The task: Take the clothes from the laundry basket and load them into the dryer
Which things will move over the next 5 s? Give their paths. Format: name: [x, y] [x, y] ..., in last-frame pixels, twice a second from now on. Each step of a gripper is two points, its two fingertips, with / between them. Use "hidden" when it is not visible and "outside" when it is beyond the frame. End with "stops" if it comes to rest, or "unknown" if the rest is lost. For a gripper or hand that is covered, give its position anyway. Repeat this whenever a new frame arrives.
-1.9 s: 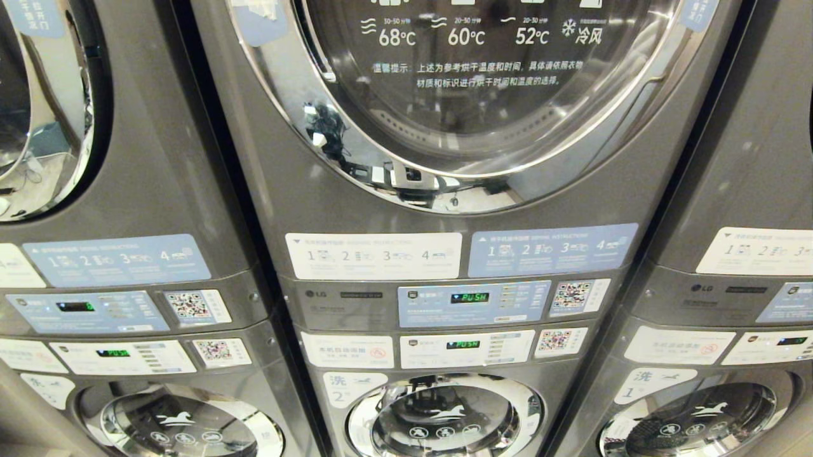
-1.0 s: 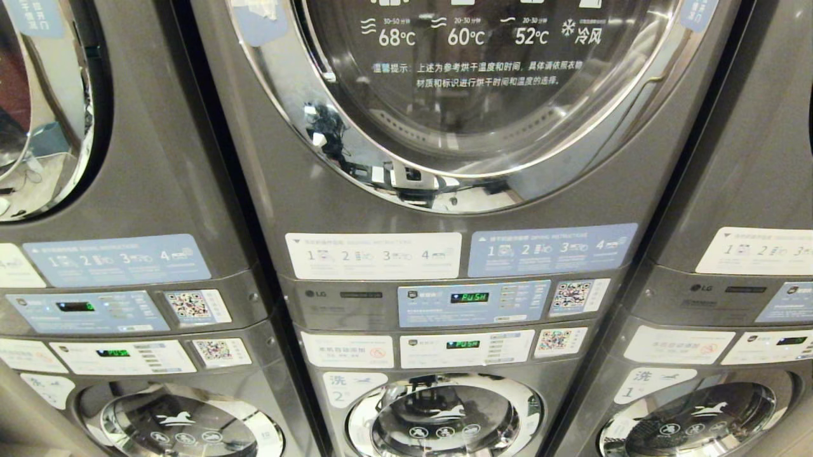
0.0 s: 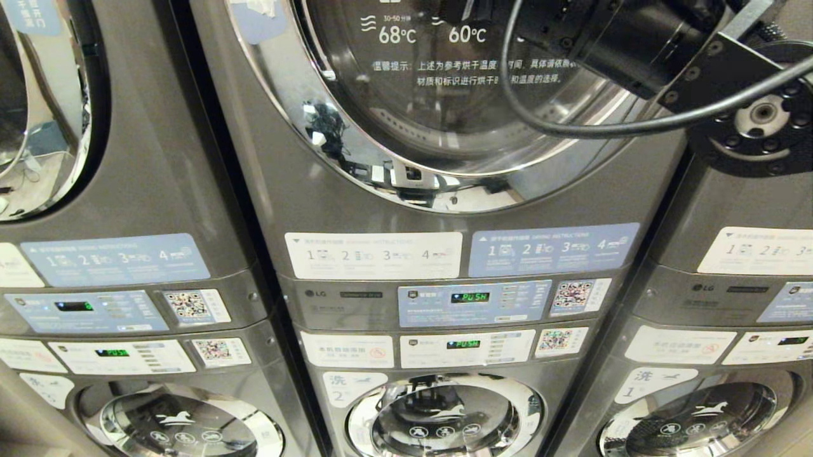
right gripper: outside [300, 10]/[379, 2] [262, 61]/[343, 39] [257, 87]/[333, 59] [268, 92]/[339, 64] [270, 89]/[341, 61] [274, 67]/[351, 42] [281, 55]/[358, 28] [287, 45]/[362, 22] outside outside

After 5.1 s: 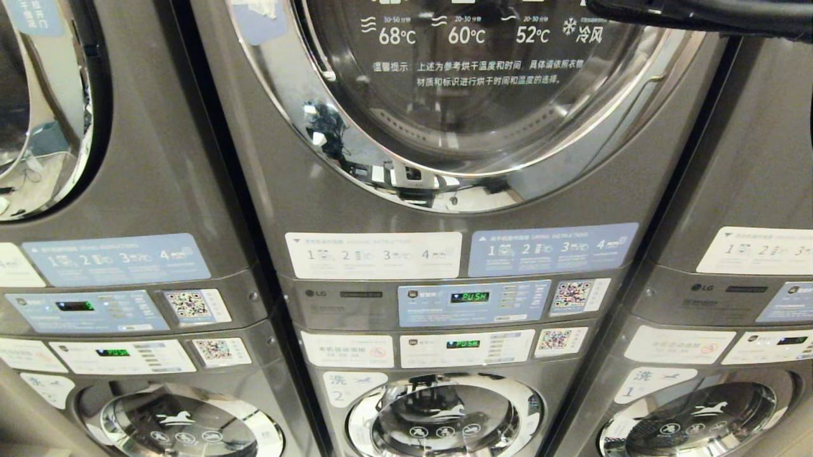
round chrome-rimmed dryer door: [475, 79] [519, 82] [563, 84] [609, 90] [639, 96] stops
right gripper: outside outside outside outside outside outside [410, 36]/[467, 18] [410, 40]/[467, 22] [409, 40]/[467, 24] [408, 10]/[465, 0] [418, 22]/[465, 8]

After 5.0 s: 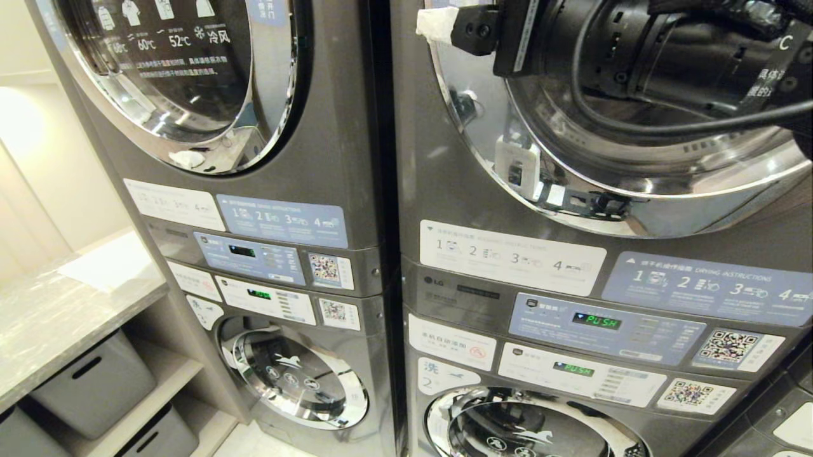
round chrome-rimmed dryer door: [640, 102] [641, 106] [643, 111] [643, 112] [643, 112] [643, 112] [645, 116] [653, 127] [658, 131] [663, 135] [666, 137]
right gripper: [418, 22]/[465, 8] [465, 16]/[504, 5] [512, 10]/[544, 3] [513, 11]/[542, 3] [471, 16]/[500, 5] [448, 15]/[480, 4] [470, 10]/[500, 2] [559, 18]/[587, 5] outside outside outside

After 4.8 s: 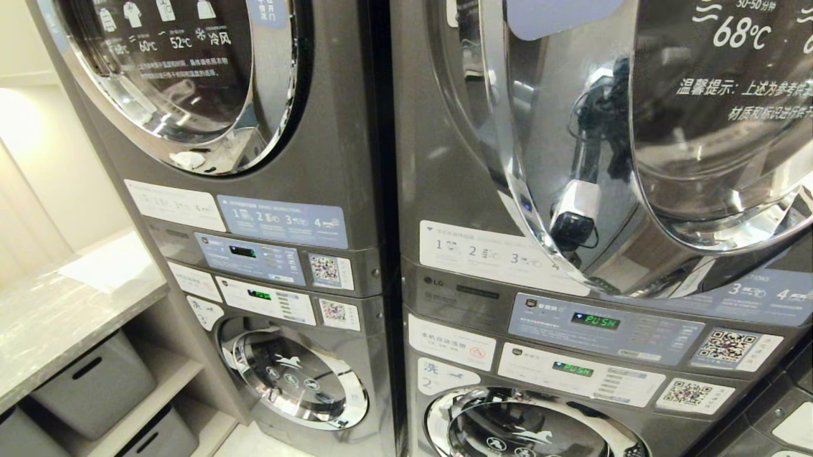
round chrome-rimmed dryer door: [666, 137] [666, 137] [666, 137] [666, 137] [649, 133] [587, 119] [553, 113] [531, 106] [531, 97] stops

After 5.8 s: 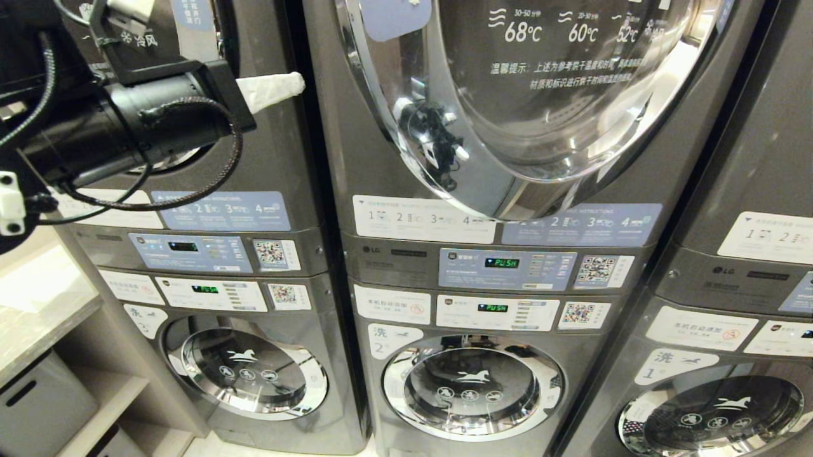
round chrome-rimmed dryer door: [531, 91] [531, 91] [532, 91] [550, 96] [590, 106] [664, 121] [750, 137] [760, 139] [757, 129] [758, 124] [759, 121]
left gripper: [302, 85]/[299, 77] [359, 78]/[355, 71] [384, 68]/[380, 62] [400, 51]/[396, 44] [455, 61]/[452, 50] [609, 62]/[604, 50] [794, 57]/[788, 46] [782, 65]/[777, 54] [398, 123]/[394, 116] [215, 359]/[210, 350] outside

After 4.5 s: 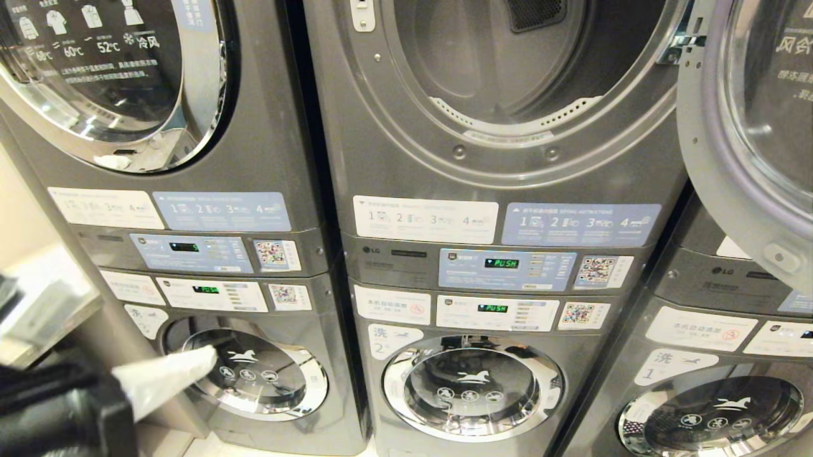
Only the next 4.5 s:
round chrome-rimmed dryer door: [758, 124] [759, 121] [760, 119] [760, 119] [760, 119] [760, 114] [762, 105] stops

